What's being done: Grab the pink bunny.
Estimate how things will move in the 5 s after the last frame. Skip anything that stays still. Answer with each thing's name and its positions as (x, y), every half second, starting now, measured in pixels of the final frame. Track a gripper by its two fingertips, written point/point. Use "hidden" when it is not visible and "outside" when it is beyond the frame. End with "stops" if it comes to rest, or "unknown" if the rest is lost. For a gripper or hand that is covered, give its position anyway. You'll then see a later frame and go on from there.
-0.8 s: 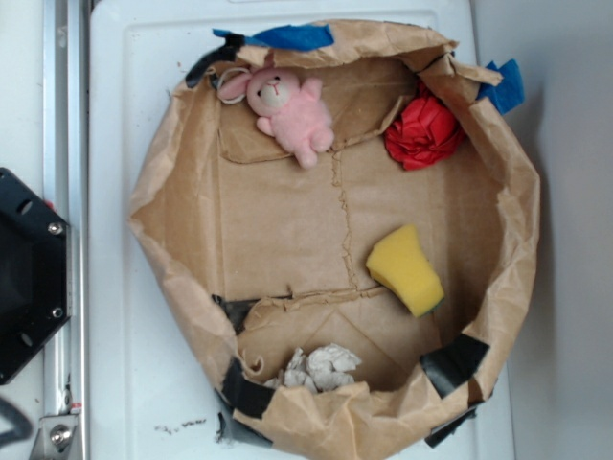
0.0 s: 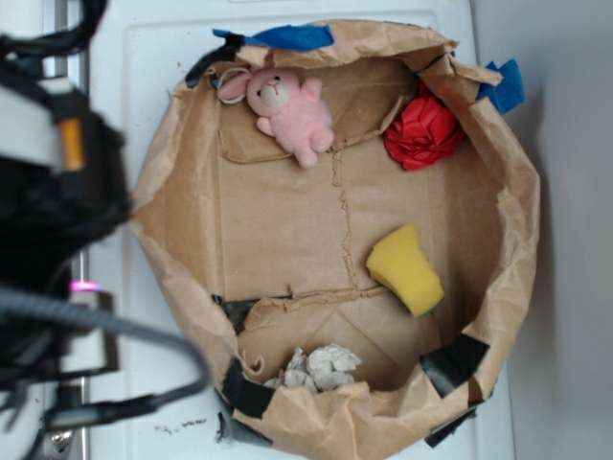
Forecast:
robot's right gripper: (112, 181)/(120, 333) (282, 163)/(246, 290) (302, 143)/(235, 231) (323, 115)/(261, 193) (322, 112)/(261, 190) (347, 106)/(288, 177) (317, 146)/(253, 209) (335, 146)/(270, 208) (342, 125)/(280, 184) (339, 113)/(280, 171) (338, 110)/(290, 163)

